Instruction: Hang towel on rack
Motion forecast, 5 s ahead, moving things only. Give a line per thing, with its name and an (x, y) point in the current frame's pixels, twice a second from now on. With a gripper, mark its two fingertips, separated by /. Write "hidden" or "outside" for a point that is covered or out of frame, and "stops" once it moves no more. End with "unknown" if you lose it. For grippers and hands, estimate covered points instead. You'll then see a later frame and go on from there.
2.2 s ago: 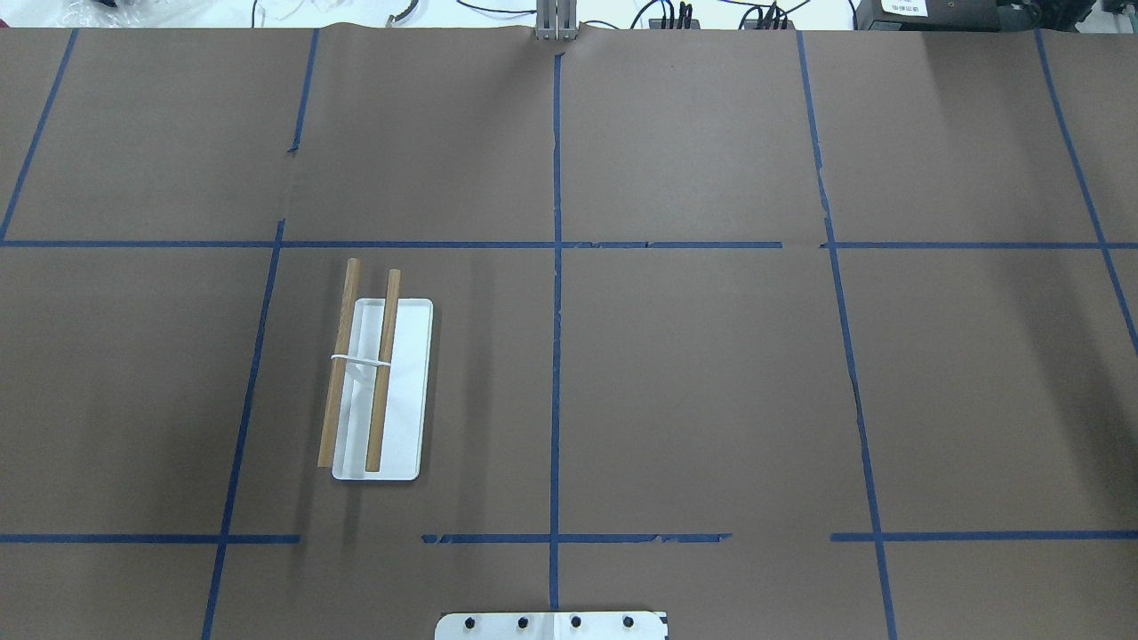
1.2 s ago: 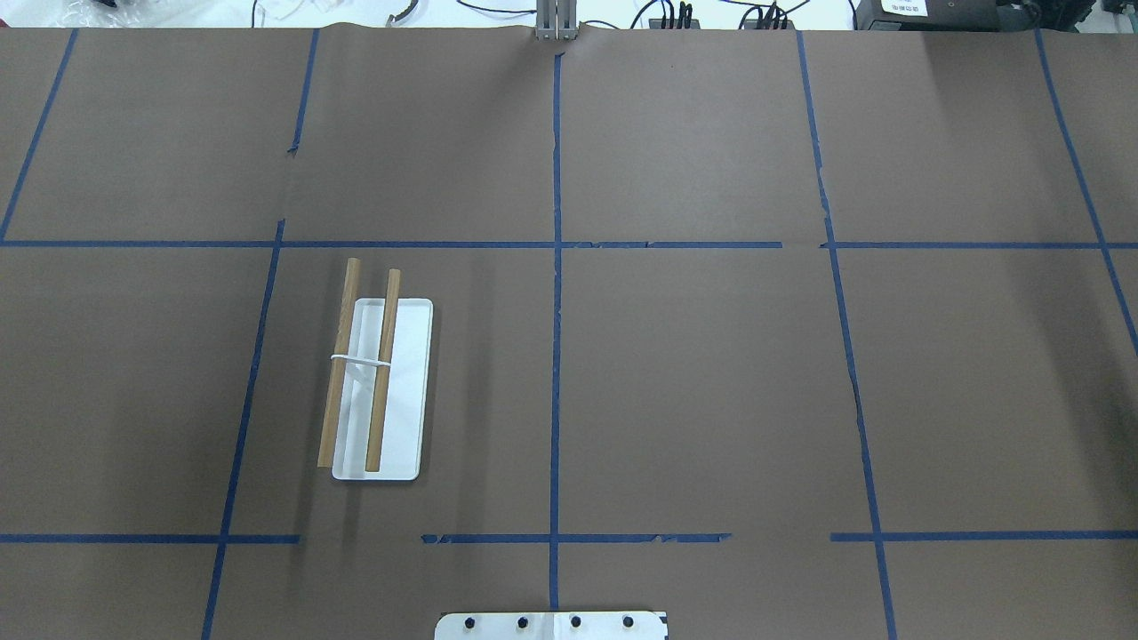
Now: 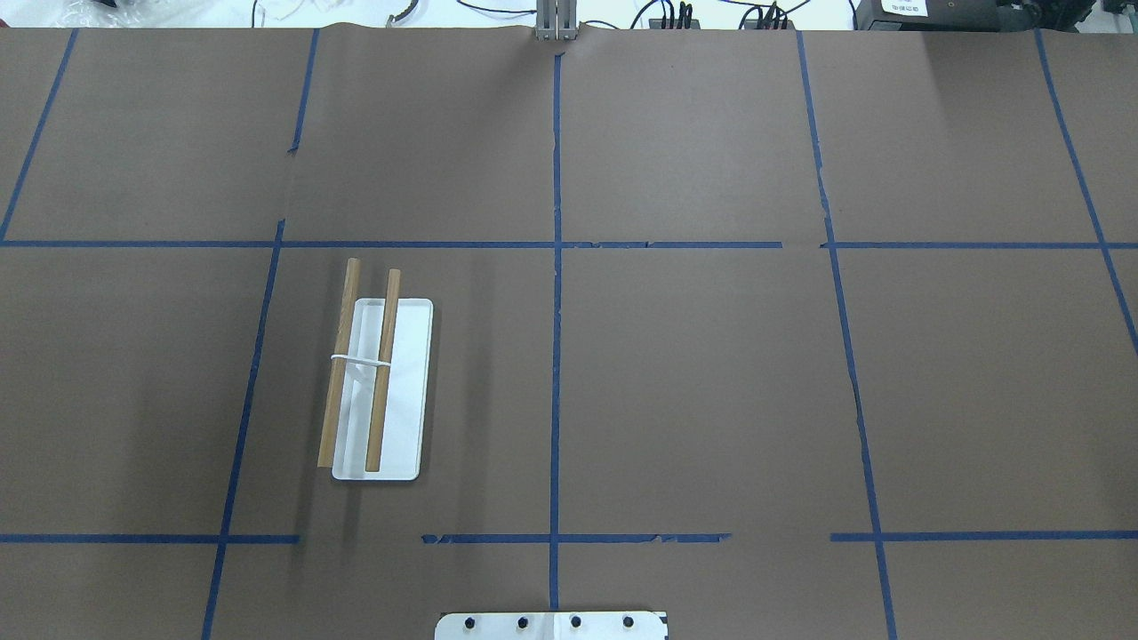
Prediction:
purple towel: hidden hidden hidden hidden hidden hidden (980, 234) (718, 232) (575, 266) (524, 257) (474, 249)
robot's left gripper: outside outside outside outside outside outside outside (31, 166)/(83, 141) (180, 173)/(234, 133) (303, 212)/(357, 162) (378, 230)/(427, 167)
robot's right gripper: outside outside outside outside outside outside (1113, 128)/(1113, 128) (761, 125)/(762, 125) (574, 166)/(575, 166) (472, 164)/(472, 164) (418, 153)/(418, 153)

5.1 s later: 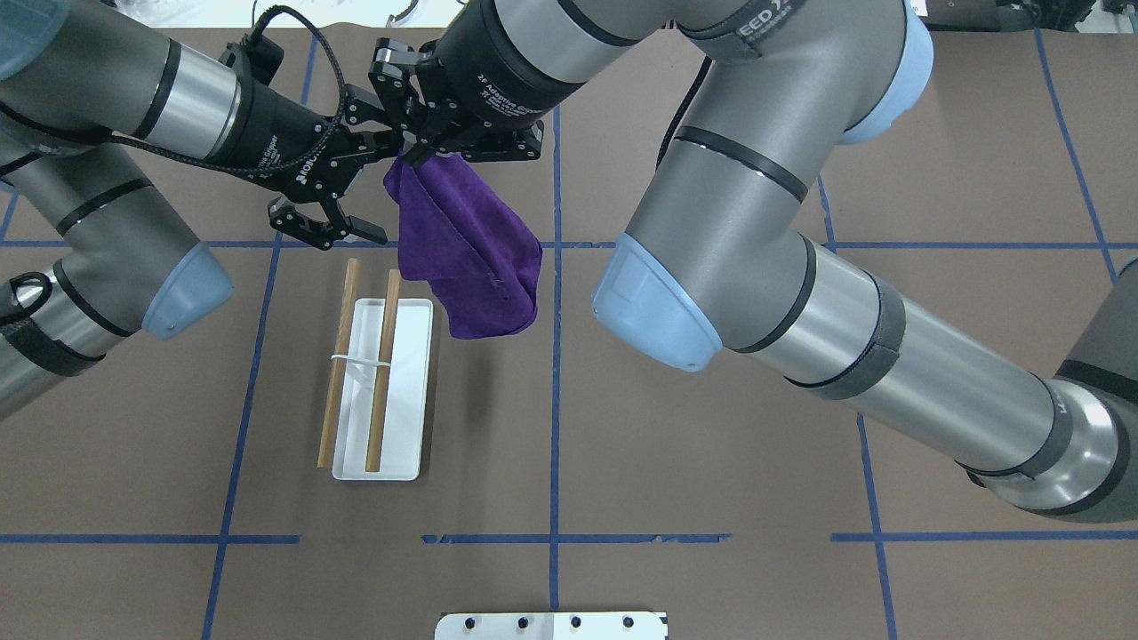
purple towel: (464, 247) (458, 250) (456, 251) (457, 253) (455, 256) (428, 262) (400, 269) (366, 303) (344, 333) (353, 336) (367, 338)
robot's left gripper: (384, 232)/(433, 169) (398, 236)/(446, 176) (404, 233)/(449, 175) (408, 223)/(441, 179) (424, 203)/(425, 202) (418, 197)/(419, 196) (388, 217)/(390, 215) (296, 311)/(297, 309) (271, 330)/(273, 328) (260, 336)/(270, 325) (215, 326)/(238, 301)
robot's right gripper: (414, 153)/(414, 153) (406, 158)/(406, 158) (405, 160)/(406, 160) (407, 160)/(408, 161) (408, 161)/(408, 161) (401, 159)/(423, 168) (438, 170)/(529, 208) (484, 182)/(571, 220) (535, 175)/(617, 213) (585, 169)/(663, 209) (679, 143)/(750, 187)

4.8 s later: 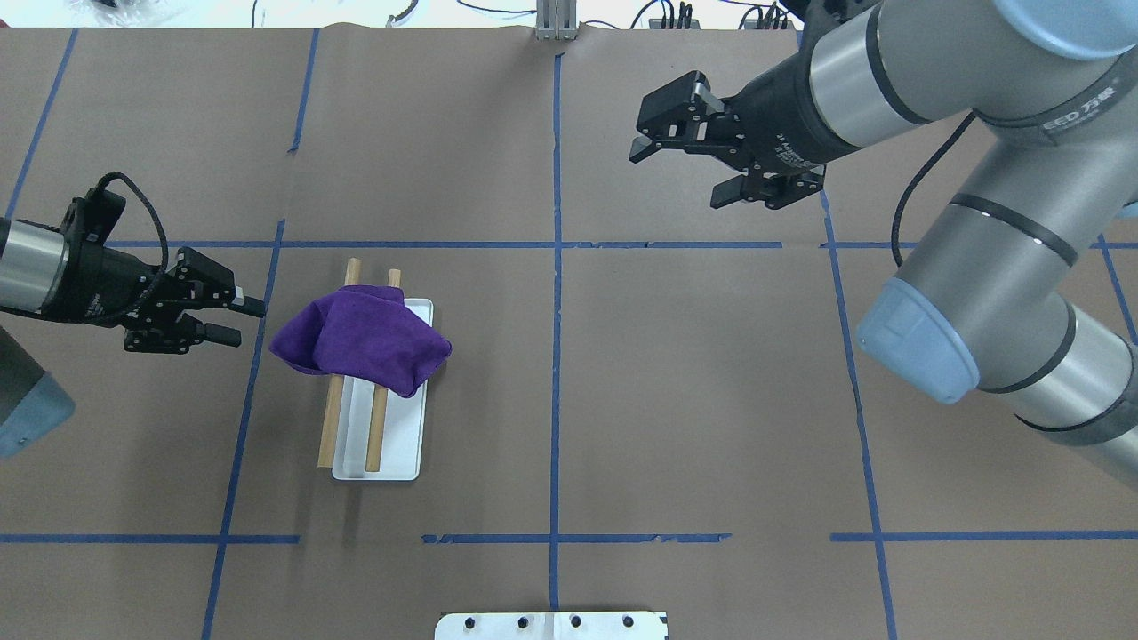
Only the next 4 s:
robot's left gripper: (238, 337)/(261, 310) (160, 305)/(183, 284) (30, 247)/(56, 240) outside outside outside outside outside outside
robot's right gripper: (635, 155)/(709, 197) (773, 131)/(840, 174) (957, 150)/(1024, 173) (1118, 191)/outside outside outside outside outside outside

